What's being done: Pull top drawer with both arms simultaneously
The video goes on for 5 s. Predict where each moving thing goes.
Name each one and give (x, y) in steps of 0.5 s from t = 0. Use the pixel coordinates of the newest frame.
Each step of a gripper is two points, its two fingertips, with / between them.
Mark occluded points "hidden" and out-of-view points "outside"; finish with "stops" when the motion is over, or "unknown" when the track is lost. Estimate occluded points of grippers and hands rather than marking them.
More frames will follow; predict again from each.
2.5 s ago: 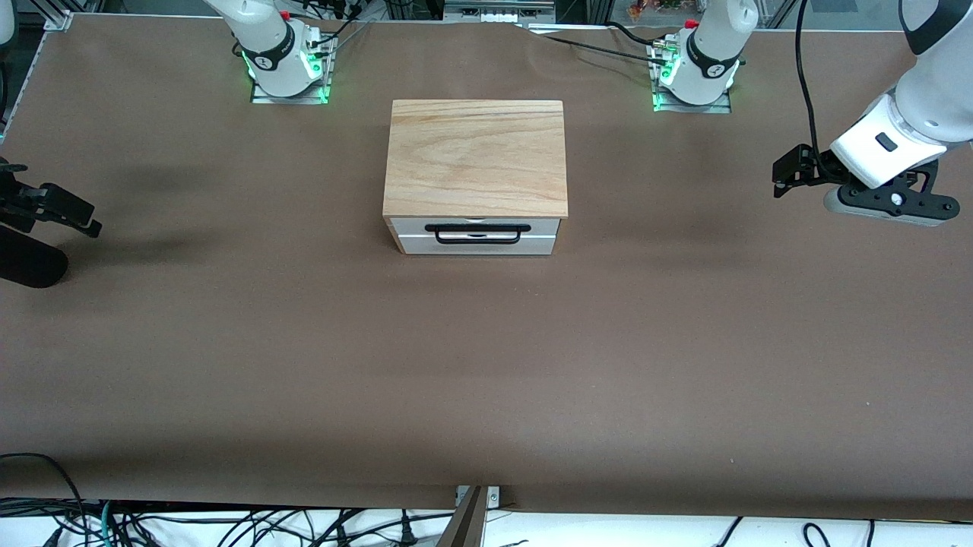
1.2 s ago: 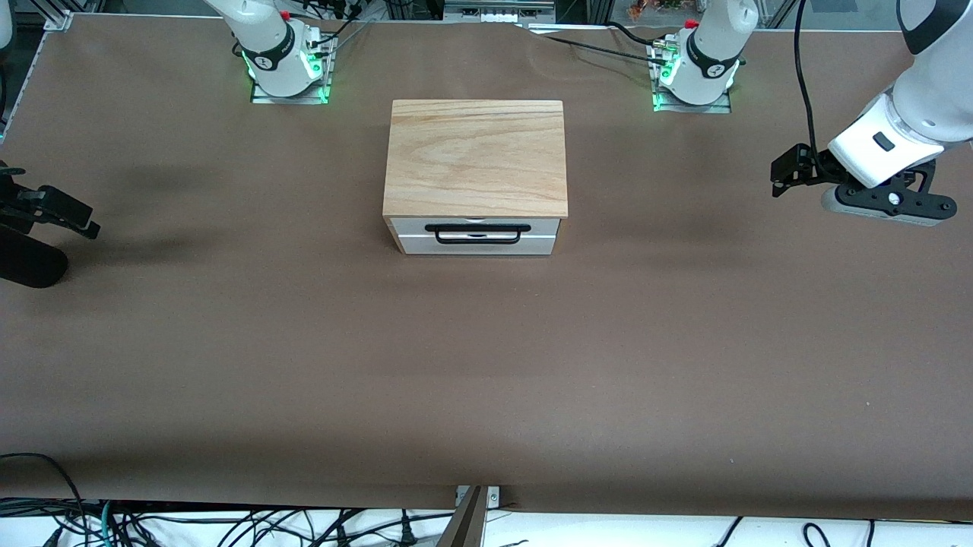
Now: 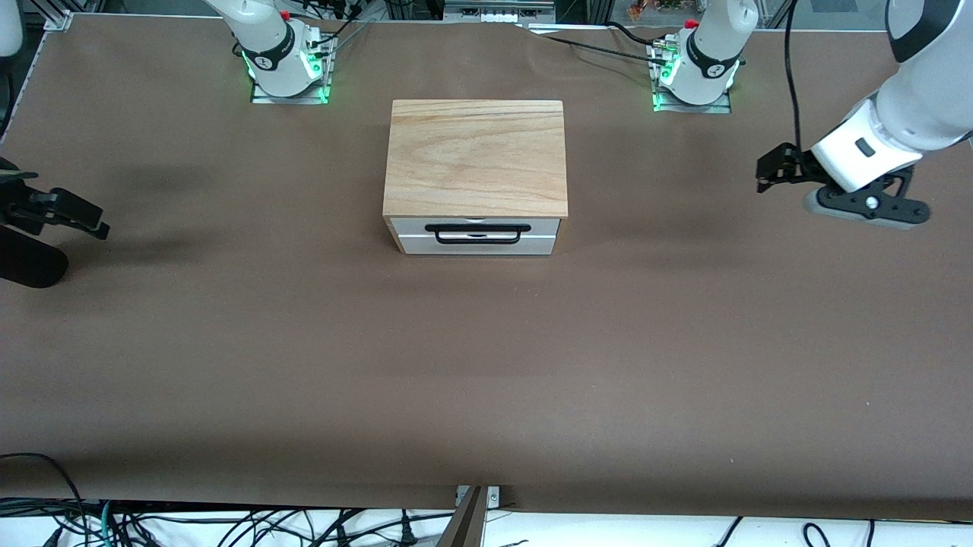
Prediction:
white-fronted wooden drawer with black handle: (474, 185) (474, 185) (474, 185) (474, 185) (474, 185) (474, 185) (474, 185) (474, 185) (474, 185) (474, 190) (474, 210)
robot's left gripper: (759, 187)/(816, 198) (681, 197)/(723, 211) (602, 222)/(621, 238) (547, 230)/(553, 249) (515, 231)/(515, 249) (506, 236)/(506, 244) (505, 238)/(505, 242) (505, 238)/(505, 242) (505, 238)/(505, 242) (504, 245)/(504, 249) (503, 268)/(503, 271)
robot's right gripper: (43, 230)/(103, 234) (157, 256)/(203, 255) (258, 280)/(276, 280) (332, 291)/(332, 280) (404, 282)/(402, 267) (432, 259)/(431, 244) (444, 244)/(442, 229) (450, 236)/(449, 228) (450, 235)/(450, 232) (449, 242)/(449, 239) (447, 264)/(447, 261)

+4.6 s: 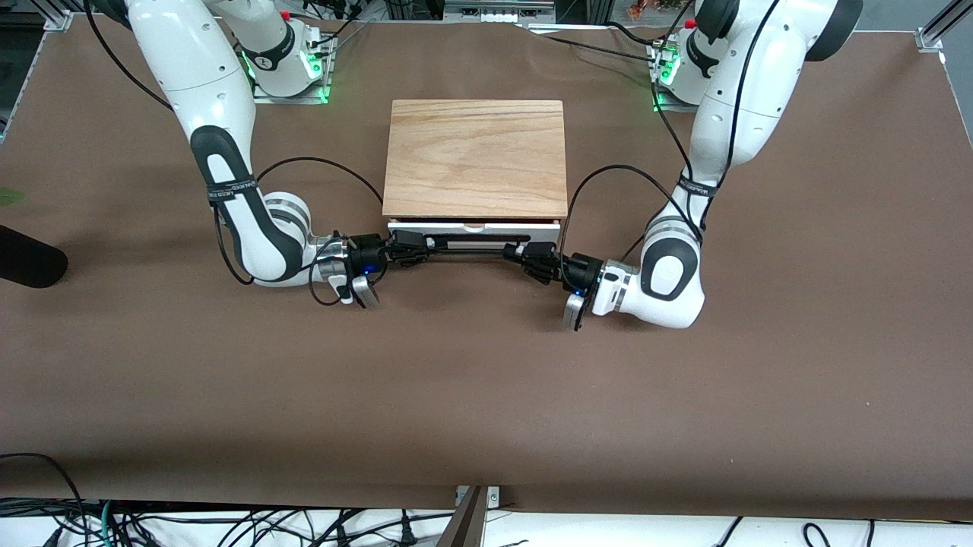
white-fronted wooden drawer with black handle: (474, 191) (474, 214) (474, 226) (473, 238) stops
robot's left gripper: (504, 249)/(504, 253) (503, 272)/(503, 275) (502, 289)/(503, 292) (502, 299)/(503, 302) (500, 297)/(503, 305) (507, 288)/(509, 316) (521, 297)/(523, 326) (566, 283)/(579, 319) (654, 259)/(681, 300) (704, 214)/(749, 253) (771, 214)/(829, 230)
robot's right gripper: (449, 245)/(449, 242) (447, 268)/(447, 265) (445, 285)/(445, 282) (445, 296)/(445, 293) (410, 337)/(409, 333) (395, 346)/(391, 335) (366, 353)/(368, 348) (331, 347)/(347, 354) (258, 332)/(294, 334) (129, 313)/(189, 311) (21, 260)/(88, 267)

